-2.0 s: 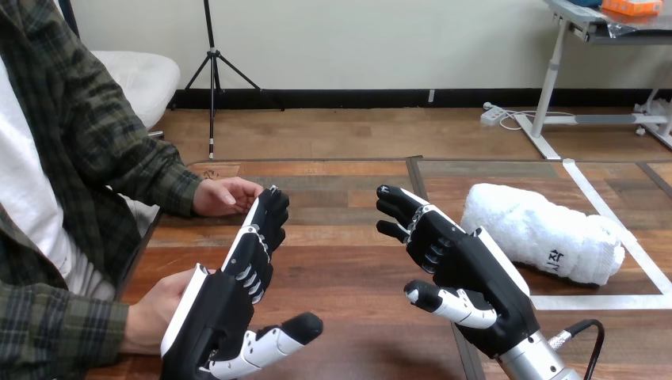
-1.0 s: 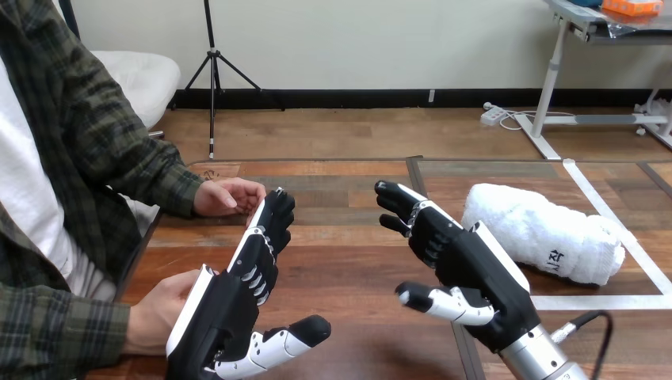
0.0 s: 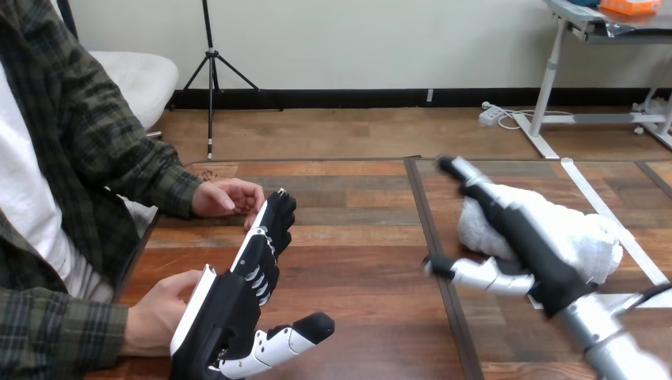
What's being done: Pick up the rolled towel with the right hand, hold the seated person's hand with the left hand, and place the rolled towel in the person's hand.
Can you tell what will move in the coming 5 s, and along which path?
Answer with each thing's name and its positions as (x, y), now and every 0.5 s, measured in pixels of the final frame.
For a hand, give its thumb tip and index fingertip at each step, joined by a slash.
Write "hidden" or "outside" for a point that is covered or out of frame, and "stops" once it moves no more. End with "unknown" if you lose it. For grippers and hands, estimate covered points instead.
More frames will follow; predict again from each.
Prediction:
left robot hand: (330, 323)/(282, 191) (336, 323)/(289, 191) (337, 323)/(291, 191) (337, 322)/(291, 189) (338, 324)/(291, 188) (336, 331)/(291, 194) (333, 340)/(287, 203) (330, 343)/(281, 204) (327, 346)/(280, 202) (325, 349)/(279, 201) (319, 352)/(274, 200)
right robot hand: (427, 265)/(440, 161) (448, 224)/(475, 121) (451, 196)/(477, 91) (443, 189)/(460, 80) (444, 195)/(449, 92) (457, 219)/(455, 129) (469, 242)/(467, 162) (478, 246)/(476, 166) (485, 247)/(487, 168) (493, 247)/(498, 170) (496, 250)/(505, 177)
human hand on the right: (232, 206)/(259, 200) (231, 207)/(257, 207) (231, 208)/(257, 210) (232, 210)/(255, 214) (233, 210)/(255, 215) (203, 152)/(230, 154) outside outside outside outside outside

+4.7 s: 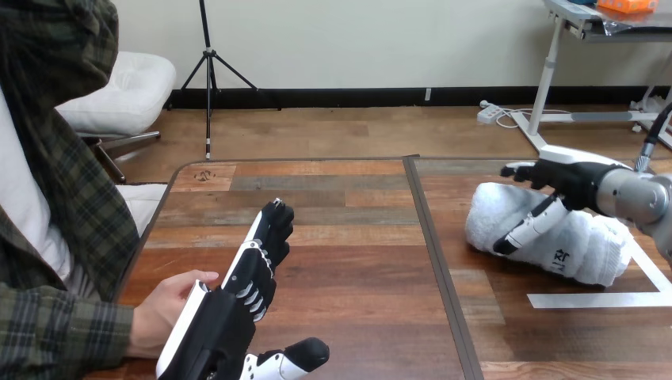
rolled white towel: (548, 235) (550, 240) (552, 244) (549, 251) (539, 263) (528, 275) (515, 277) (502, 278) (490, 276) (486, 257) (482, 243)
left robot hand: (324, 350)/(278, 200) (316, 354)/(271, 200) (307, 358)/(264, 199) (302, 361)/(260, 198) (303, 360)/(260, 198) (304, 360)/(260, 198) (308, 359)/(264, 196) (311, 357)/(267, 194) (318, 358)/(272, 193) (336, 367)/(285, 195) (342, 372)/(288, 195)
right robot hand: (496, 248)/(502, 171) (496, 252)/(508, 182) (496, 256)/(513, 192) (491, 265)/(509, 204) (478, 281)/(490, 217) (465, 297)/(470, 230) (455, 297)/(459, 229) (444, 296)/(447, 228) (436, 291)/(438, 223) (436, 267)/(441, 199) (437, 249)/(443, 181)
human hand on the right: outside outside outside (149, 68)/(174, 59) (192, 134)/(216, 127) (235, 200)/(257, 195) (233, 201)/(253, 200) (230, 202)/(250, 205) (228, 203)/(247, 209) stops

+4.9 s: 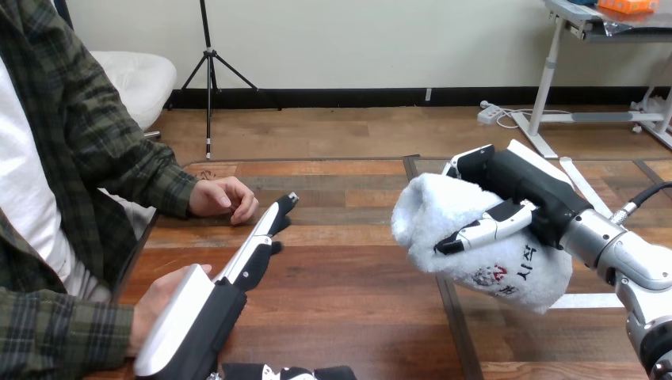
rolled white towel: (482, 242) (480, 247) (477, 252) (475, 256) (474, 255) (474, 247) (474, 235) (474, 227) (478, 228) (487, 219) (494, 216)
left robot hand: (351, 375)/(295, 196) (305, 359)/(259, 188) (260, 343)/(224, 180) (217, 330)/(189, 172) (188, 335)/(166, 178) (155, 350)/(144, 201) (122, 368)/(122, 232) (103, 378)/(117, 263) (99, 378)/(117, 279) (114, 373)/(127, 275) (121, 364)/(132, 270)
right robot hand: (437, 248)/(443, 181) (436, 253)/(442, 185) (435, 259)/(440, 189) (434, 263)/(439, 191) (434, 264)/(437, 191) (438, 258)/(437, 183) (444, 248)/(438, 170) (447, 243)/(440, 160) (457, 249)/(444, 159) (475, 247)/(455, 148) (490, 252)/(461, 145)
human hand on the left: (211, 268)/(226, 287) (212, 268)/(227, 286) (213, 268)/(228, 285) (214, 268)/(229, 284) (214, 268)/(229, 284) (216, 268)/(231, 284) (221, 268)/(235, 284) (228, 268)/(241, 282) (229, 270)/(242, 283) (230, 263)/(242, 275) (229, 250)/(243, 261)

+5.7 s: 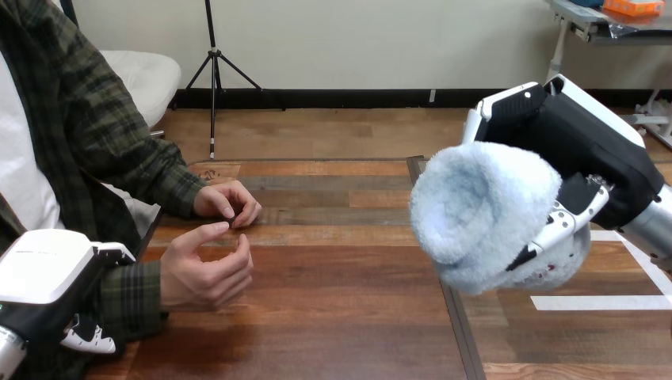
rolled white towel: (500, 217) (509, 218) (515, 218) (515, 221) (504, 219) (484, 218) (442, 231) (411, 234) (388, 231) (365, 228) (356, 224)
left robot hand: (124, 347)/(134, 262) (128, 344)/(133, 263) (132, 337)/(133, 260) (140, 327)/(137, 253) (159, 315)/(151, 239) (184, 303)/(170, 224) (208, 293)/(189, 211) (223, 284)/(201, 204) (235, 280)/(216, 202) (248, 277)/(231, 199) (256, 277)/(238, 197)
right robot hand: (508, 266)/(465, 149) (526, 271)/(476, 149) (540, 272)/(482, 148) (546, 275)/(480, 149) (532, 271)/(471, 147) (504, 265)/(453, 143) (461, 268)/(412, 153) (424, 264)/(381, 159) (393, 258)/(355, 158) (361, 252)/(329, 157) (347, 242)/(319, 152)
human hand on the left: (228, 226)/(244, 236) (229, 224)/(245, 234) (231, 219)/(246, 228) (230, 211)/(247, 217) (232, 198)/(252, 204) (238, 182)/(263, 192) (250, 170)/(287, 183) (263, 165)/(309, 199) (280, 167)/(318, 238) (297, 168)/(327, 277) (305, 151)/(332, 246)

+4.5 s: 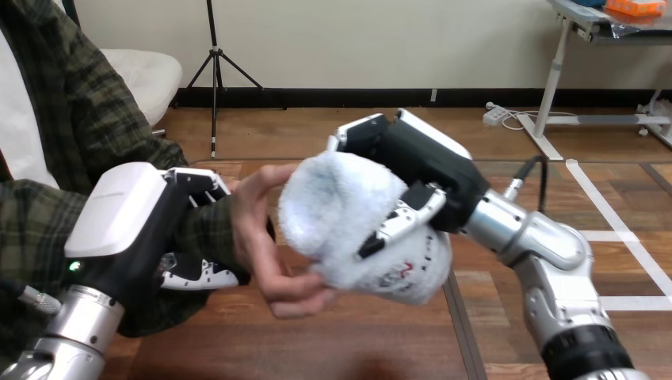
rolled white towel: (365, 228) (356, 224) (346, 219) (338, 216) (337, 219) (335, 222) (337, 218) (339, 212) (336, 210) (331, 208) (331, 214)
left robot hand: (248, 277)/(231, 199) (256, 277)/(238, 197) (262, 277)/(241, 195) (263, 277)/(238, 193) (263, 279)/(236, 193) (263, 281)/(234, 192) (264, 277)/(230, 187) (266, 272)/(226, 182) (267, 271)/(229, 181) (267, 273)/(235, 181) (272, 278)/(246, 172)
right robot hand: (361, 252)/(329, 157) (347, 242)/(319, 152) (331, 234)/(307, 148) (315, 230)/(295, 145) (311, 231)/(293, 146) (307, 232)/(291, 148) (311, 215)/(282, 133) (317, 193)/(270, 114) (342, 164)/(289, 78) (370, 154)/(316, 63) (392, 167)/(340, 80)
human hand on the left: (297, 168)/(327, 277) (305, 151)/(332, 246) (303, 141)/(325, 223) (291, 145)/(305, 212) (292, 158)/(299, 211) (293, 172)/(294, 210) (292, 173)/(291, 201) (291, 170)/(288, 189) (297, 170)/(293, 187) (305, 171)/(301, 187) (323, 192)/(316, 205)

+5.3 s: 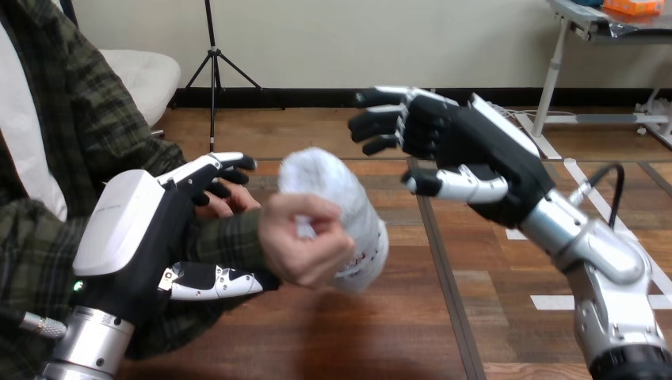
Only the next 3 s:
rolled white towel: (333, 219) (321, 227) (297, 222) (269, 212) (242, 202) (215, 212) (175, 213)
left robot hand: (277, 281)/(254, 164) (287, 274)/(233, 126) (297, 278)/(223, 107) (306, 292)/(224, 104) (316, 305)/(226, 102) (321, 328)/(251, 146) (317, 334)/(261, 167)
right robot hand: (404, 181)/(353, 98) (419, 205)/(367, 132) (428, 228)/(371, 158) (433, 249)/(371, 180) (438, 270)/(371, 203) (446, 278)/(370, 207) (450, 282)/(372, 199)
human hand on the left: (339, 211)/(329, 223) (347, 209)/(337, 222) (329, 216)/(325, 227) (301, 234)/(305, 240) (272, 252)/(286, 254) (255, 258)/(264, 263) (233, 259)/(248, 270)
human hand on the right: (230, 217)/(253, 213) (233, 221)/(251, 219) (229, 207)/(250, 212) (222, 183)/(248, 198) (215, 160)/(247, 184) (209, 138)/(259, 182) (183, 151)/(220, 195)

